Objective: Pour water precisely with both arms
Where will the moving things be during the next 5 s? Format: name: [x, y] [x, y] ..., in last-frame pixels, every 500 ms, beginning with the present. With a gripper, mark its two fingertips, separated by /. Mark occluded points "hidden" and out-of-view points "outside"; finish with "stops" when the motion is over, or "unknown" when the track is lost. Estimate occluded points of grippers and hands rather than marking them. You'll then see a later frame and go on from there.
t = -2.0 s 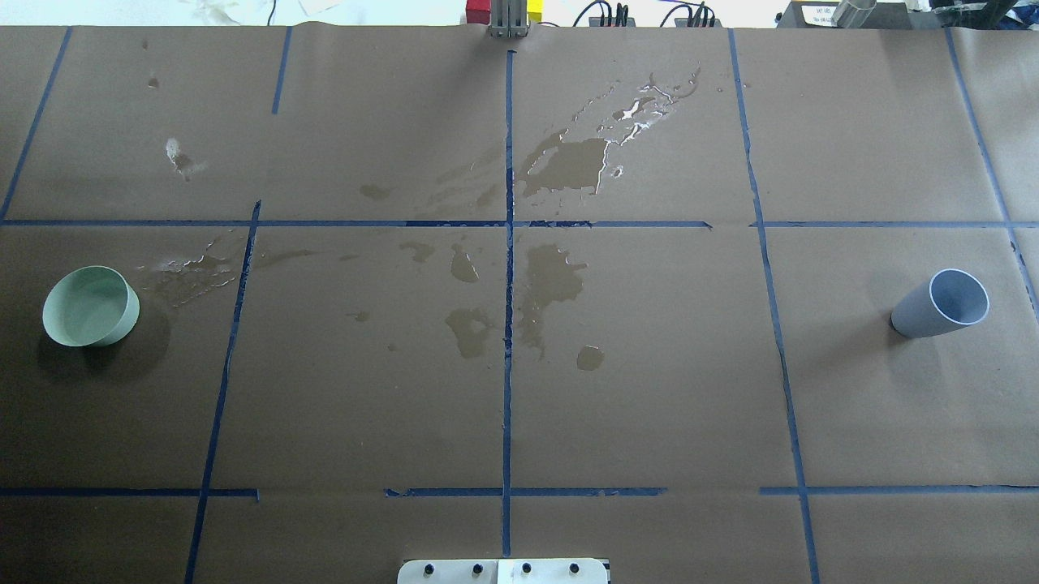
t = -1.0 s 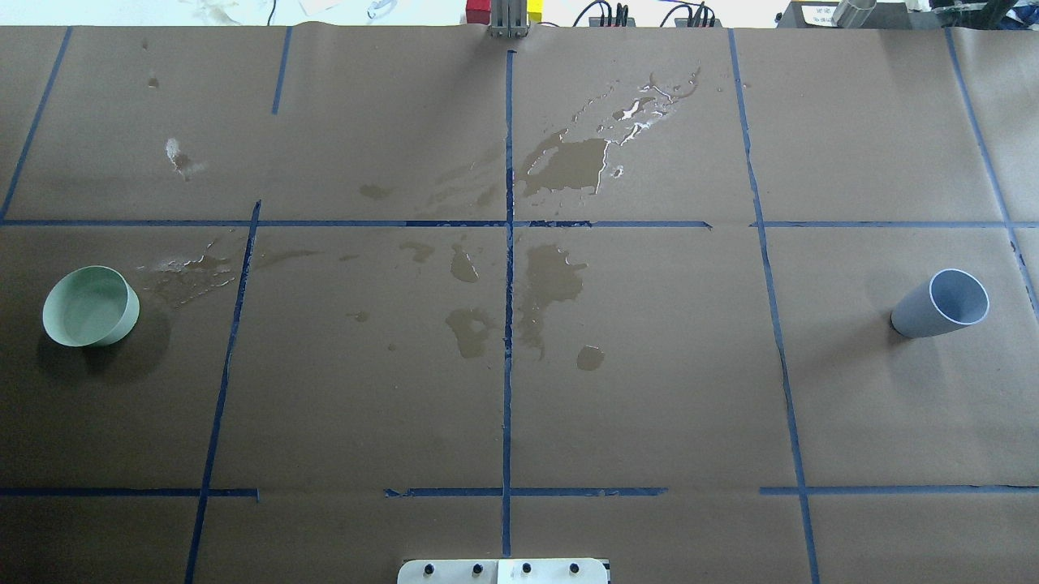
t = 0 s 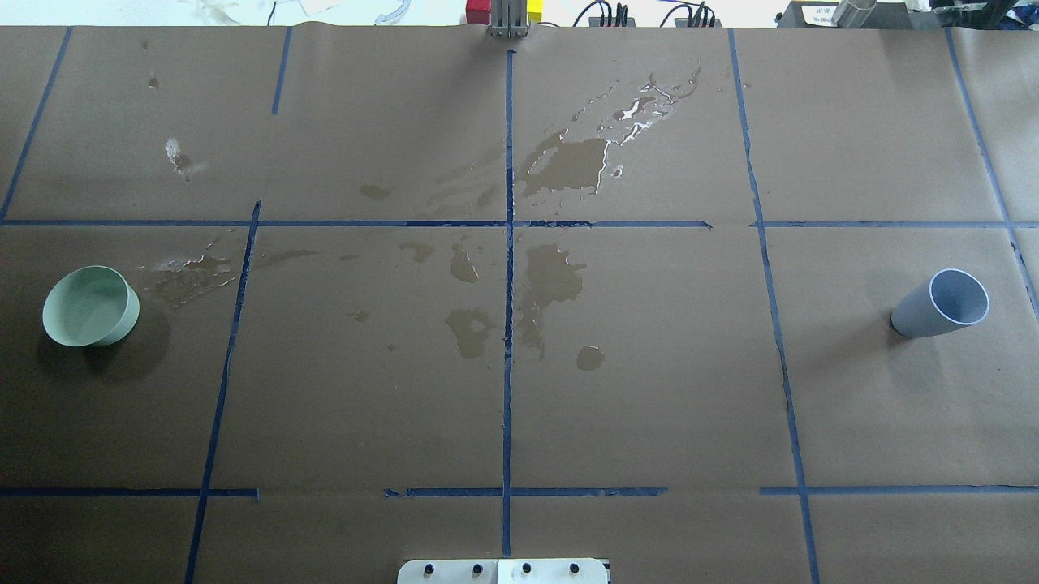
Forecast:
light green bowl: [91, 307] [91, 307] [91, 307] [91, 307] [91, 307] [94, 304] [126, 285] [219, 255] [337, 274] [440, 303] [493, 311]
robot's left gripper: outside outside outside outside/[43, 286] [16, 303]/[66, 306] [48, 311]/[63, 313] [89, 285]/[91, 285] [184, 258]/[185, 258] [308, 284]/[309, 284] [409, 310]/[411, 310] [459, 316]/[461, 316]

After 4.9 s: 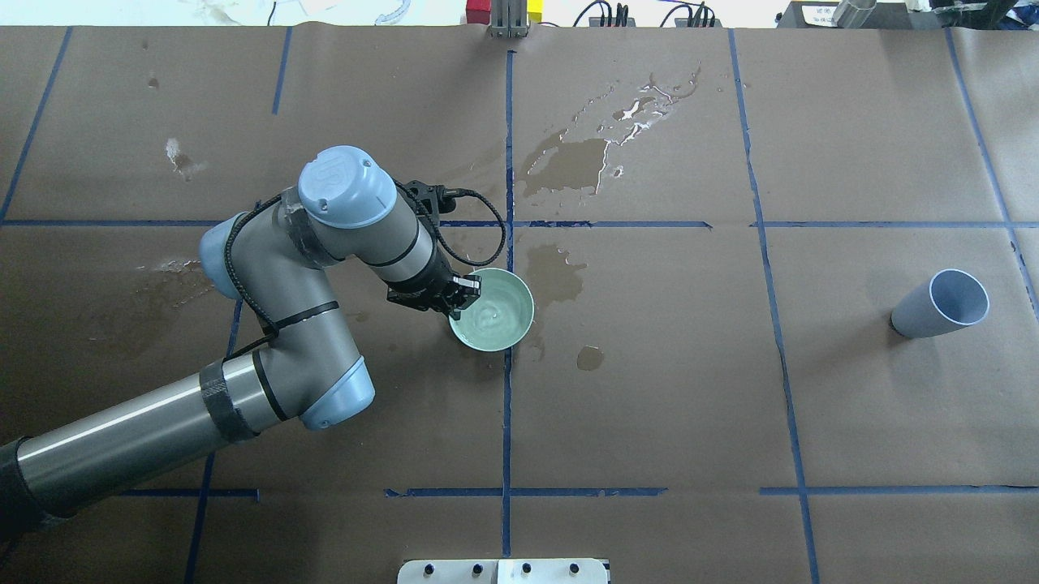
robot's left gripper: [453, 314]/[454, 314] [468, 319]/[470, 319] [469, 318]/[477, 318] [452, 307]/[502, 306] [445, 292]/[500, 290] [436, 292]/[493, 288] [430, 294]/[489, 289] [424, 293]/[484, 287] [417, 295]/[477, 289] stops
robot's right gripper: outside outside outside outside [1036, 295]/outside [985, 325]/[1029, 307] [971, 336]/[1023, 320] [944, 345]/[1001, 331] [926, 357]/[987, 343] [925, 342]/[988, 335] [918, 330]/[981, 325]

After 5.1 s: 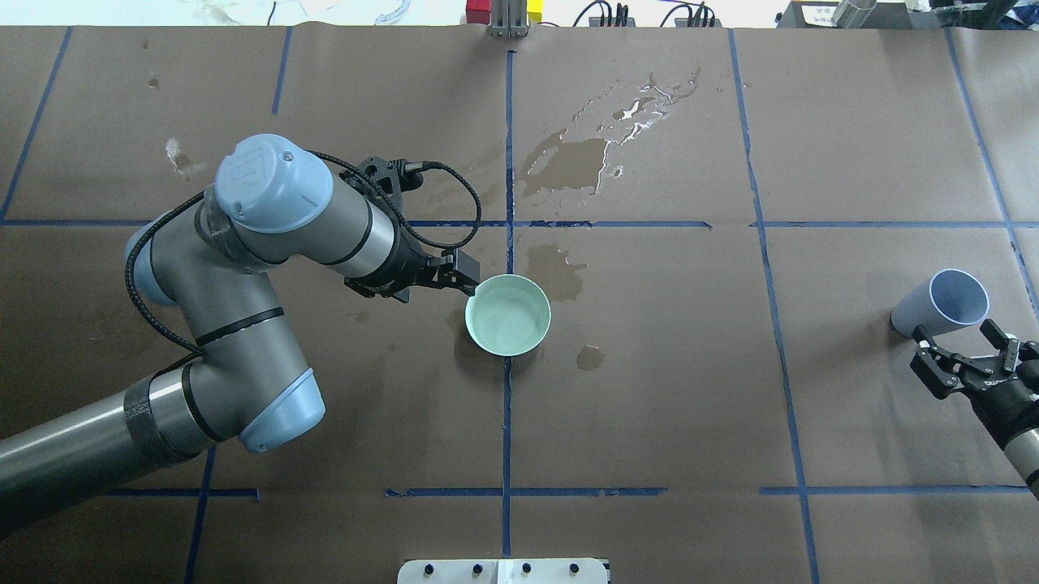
robot's right gripper: [918, 329]/[981, 324] [917, 324]/[979, 320] [909, 324]/[971, 320] [896, 324]/[957, 320] [898, 324]/[958, 320] [899, 323]/[960, 319] [901, 322]/[962, 318] [906, 317]/[968, 314] stops

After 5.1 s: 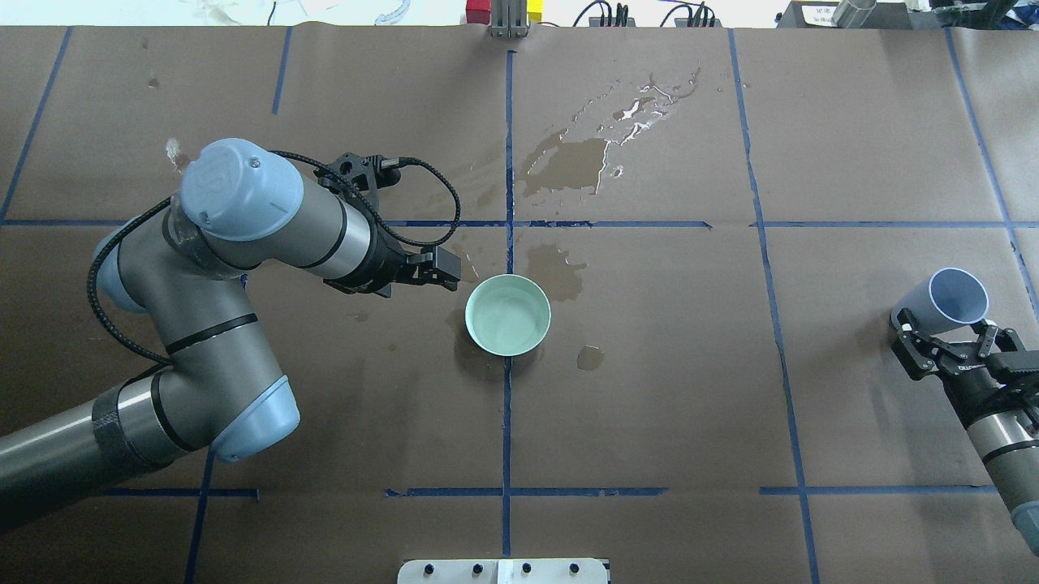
blue cup: [940, 302] [940, 302] [940, 302] [940, 302] [943, 299] [899, 277] [826, 262] [744, 258] [661, 255] [593, 255] [582, 263]
robot's left gripper: [392, 290]/[452, 284] [390, 290]/[450, 284] [390, 290]/[450, 284] [389, 289]/[450, 283] [389, 289]/[450, 283] [386, 289]/[447, 283] [376, 289]/[436, 283] [363, 290]/[422, 283] [356, 290]/[416, 283] [345, 286]/[405, 279] [330, 284]/[391, 277]
robot's right gripper: [902, 311]/[964, 308] [904, 306]/[966, 303] [900, 301]/[963, 298] [902, 298]/[964, 295] [902, 293]/[960, 290] [859, 270]/[914, 263] [783, 258]/[837, 243] [682, 236]/[736, 218] [606, 246]/[659, 226] [563, 261]/[615, 239] [552, 283]/[601, 257]

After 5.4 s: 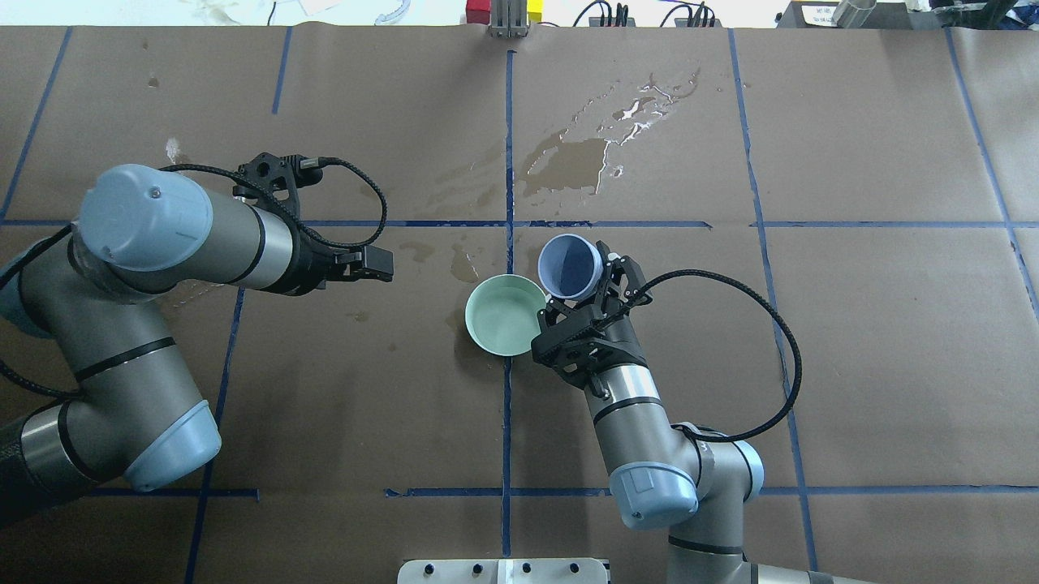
robot's right gripper: [552, 274]/[598, 244] [557, 273]/[598, 242] [562, 275]/[597, 242] [562, 280]/[590, 244] [558, 280]/[579, 243] [554, 275]/[565, 239] [554, 277]/[559, 242] [556, 279]/[558, 243] [553, 277]/[557, 242] [547, 276]/[562, 240] [538, 273]/[569, 240]

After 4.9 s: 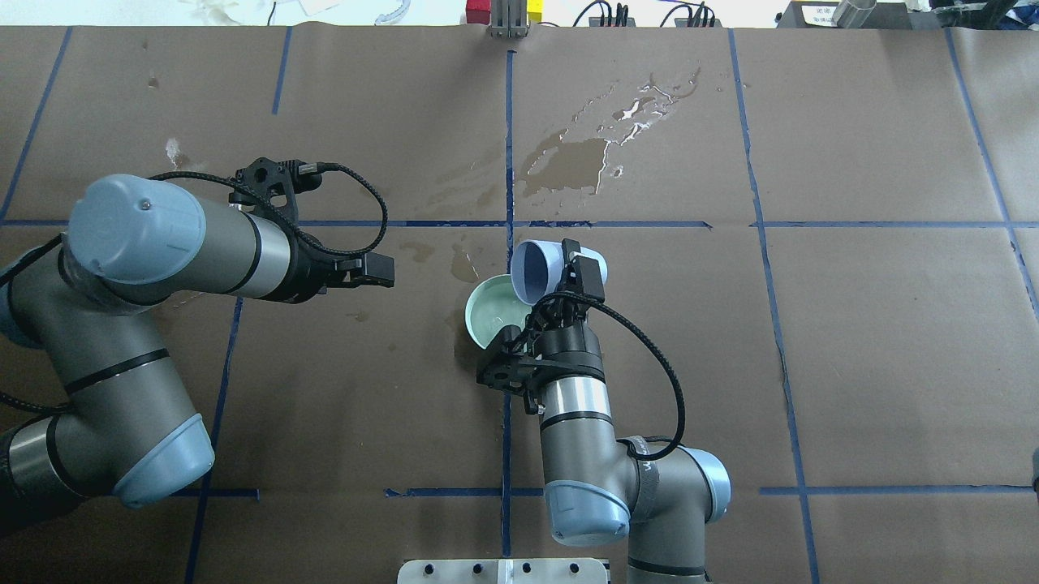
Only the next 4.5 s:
blue cup: [557, 271] [550, 268] [590, 271] [646, 274] [733, 280] [806, 282] [879, 285] [937, 291] stops
robot's right gripper: [540, 274]/[568, 240] [534, 270]/[577, 241] [541, 263]/[597, 244] [612, 272]/[667, 264] [704, 268]/[756, 262] [790, 264]/[844, 258] [870, 271]/[924, 265] [897, 286]/[948, 281] stops

